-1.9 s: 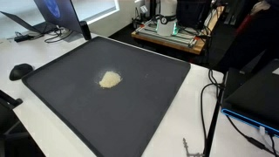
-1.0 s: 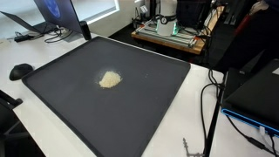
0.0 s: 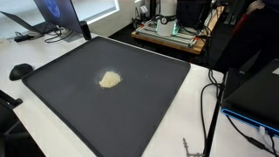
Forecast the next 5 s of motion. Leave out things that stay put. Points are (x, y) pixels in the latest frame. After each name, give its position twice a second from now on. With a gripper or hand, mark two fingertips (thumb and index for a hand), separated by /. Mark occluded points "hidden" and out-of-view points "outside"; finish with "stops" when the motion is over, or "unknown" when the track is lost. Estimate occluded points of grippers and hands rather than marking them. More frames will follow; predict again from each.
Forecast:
human hand on the right: outside (258, 10)/(258, 14) outside outside outside (266, 31)/(261, 36) outside outside outside outside outside
gripper: outside outside outside outside outside outside outside outside outside (120, 5)/(124, 6) (103, 35)/(105, 37)

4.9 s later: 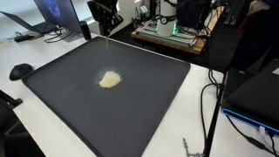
thin wooden stick: (107, 41) (109, 59) (112, 69) (112, 73) (111, 76) (108, 81) (103, 82) (95, 76) (89, 71) (85, 67) (82, 64)
gripper: (103, 33)/(106, 34) (107, 52)/(109, 54) (109, 64)/(111, 66) (111, 69)/(113, 71) (110, 71)/(112, 73) (106, 78)/(108, 80) (102, 76)/(103, 79) (91, 70)/(93, 72) (82, 62)/(83, 64) (77, 59)/(78, 60) (77, 58)/(78, 59)

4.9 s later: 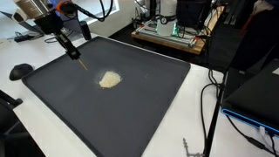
thin wooden stick: (82, 64) (82, 64) (82, 65) (86, 61) (92, 56) (97, 53) (101, 52) (101, 49) (103, 47) (106, 50) (110, 60)
gripper: (77, 58)/(78, 58) (76, 58)/(77, 59) (76, 59)/(77, 60) (83, 55)/(83, 56) (90, 50)/(90, 50) (97, 47)/(97, 47) (101, 45)/(101, 46) (100, 42)/(100, 44) (102, 39)/(103, 41) (107, 43)/(109, 45) (113, 54)/(115, 57)

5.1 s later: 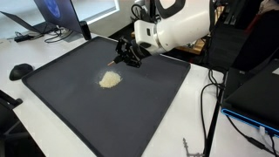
thin wooden stick: (112, 63) (112, 65) (117, 66) (118, 70) (118, 72) (115, 70) (111, 63) (108, 56) (104, 54) (104, 56) (105, 63)
gripper: (115, 59)/(117, 61) (115, 61)/(117, 63) (121, 64)/(123, 66) (124, 68)/(125, 71) (124, 73)/(125, 75) (120, 69)/(121, 71) (113, 58)/(115, 61) (109, 50)/(111, 52) (102, 46)/(105, 48) (100, 49)/(103, 50) (103, 56)/(105, 57)

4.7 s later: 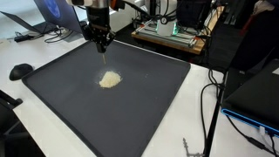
thin wooden stick: (104, 58) (105, 66) (106, 73) (105, 77) (105, 79) (105, 79) (103, 77) (101, 72) (105, 71) (107, 75) (106, 77)
gripper: (100, 51)/(103, 52) (103, 59)/(106, 60) (102, 68)/(105, 68) (102, 72)/(104, 73) (102, 74)/(104, 75) (102, 75)/(105, 75) (101, 74)/(104, 75) (98, 65)/(101, 66) (107, 62)/(109, 64) (108, 71)/(111, 74) (108, 79)/(110, 81)

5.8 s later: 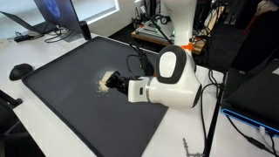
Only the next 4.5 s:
thin wooden stick: (104, 82) (94, 74) (88, 71) (90, 71) (92, 71) (92, 70) (91, 68) (96, 69) (94, 74) (93, 79)
gripper: (107, 81)/(109, 83) (95, 72)/(98, 74) (86, 65)/(89, 67) (87, 64)/(90, 65) (88, 64)/(91, 65) (86, 63)/(89, 64) (84, 63)/(86, 62) (89, 65)/(91, 64) (88, 71)/(89, 70) (87, 75)/(88, 74)

